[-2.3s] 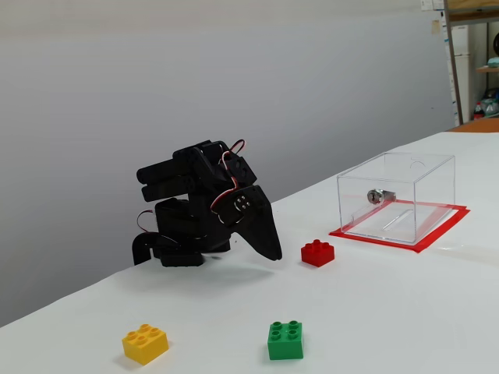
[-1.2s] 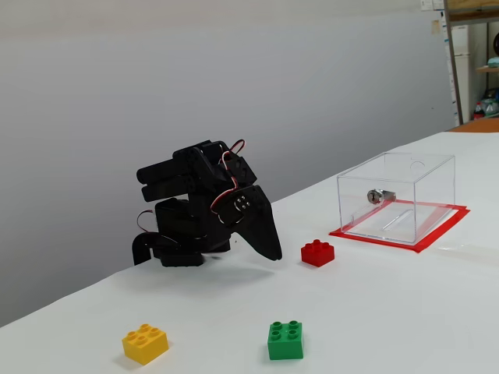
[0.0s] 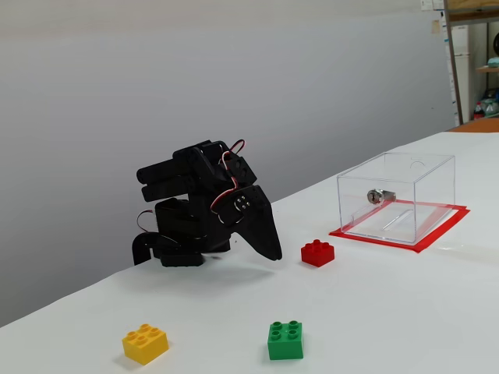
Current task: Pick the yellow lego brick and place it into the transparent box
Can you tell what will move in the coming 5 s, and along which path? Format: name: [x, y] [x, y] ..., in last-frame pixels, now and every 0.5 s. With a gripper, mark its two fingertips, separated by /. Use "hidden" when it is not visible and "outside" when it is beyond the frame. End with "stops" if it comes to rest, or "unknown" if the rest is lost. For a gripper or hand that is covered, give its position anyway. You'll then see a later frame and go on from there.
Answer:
gripper: [276, 261]/[275, 261] [276, 261]/[275, 261] [279, 259]/[279, 259] [281, 237]/[278, 239] [266, 195]/[251, 198] [247, 197]/[231, 200] [212, 205]/[192, 207] [183, 254]/[161, 257] [164, 276]/[143, 278] [166, 276]/[148, 277] [158, 290]/[143, 289]

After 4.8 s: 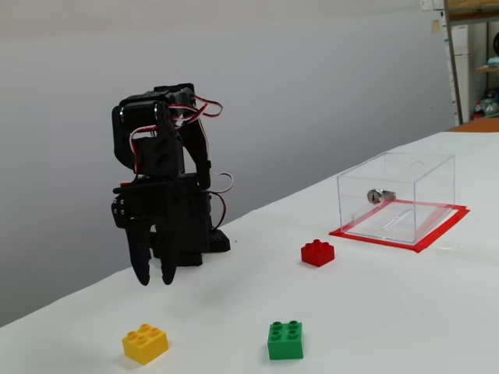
yellow lego brick: [145, 344] [145, 344] [145, 344] [145, 344] [145, 344] [145, 344] [145, 344] [147, 338] [152, 324] [156, 309] [172, 268]
gripper: [165, 285]/[149, 285] [148, 300]/[133, 299] [135, 316]/[120, 314] [136, 316]/[109, 313] [138, 336]/[108, 333] [145, 353]/[116, 347] [154, 360]/[125, 355] [156, 364]/[127, 358] [155, 363]/[139, 360] [161, 342]/[144, 339] [179, 277]/[161, 278]

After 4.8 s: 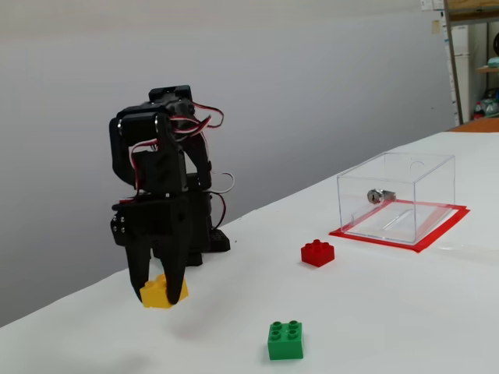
yellow lego brick: [164, 291] [183, 234] [225, 169] [285, 132] [326, 121] [350, 115] [373, 123] [388, 130] [388, 133] [393, 206] [387, 208]
gripper: [168, 307]/[151, 307] [193, 242]/[174, 245] [240, 170]/[221, 177] [301, 133]/[284, 142] [342, 119]/[331, 127] [363, 110]/[358, 118] [385, 124]/[384, 131] [396, 125]/[398, 130] [393, 129]/[396, 134] stops

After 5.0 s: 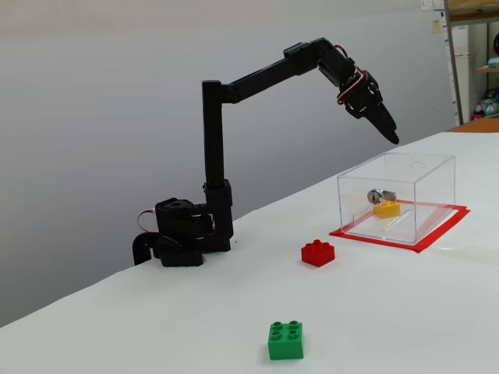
gripper: [394, 129]/[397, 138] [401, 131]/[404, 138] [394, 130]/[393, 131] [359, 154]/[358, 154] [333, 182]/[332, 182] [303, 201]/[303, 201] [284, 232]/[284, 232] [280, 254]/[279, 254] [271, 261]/[271, 261] [276, 259]/[276, 259] [278, 257]/[278, 257]

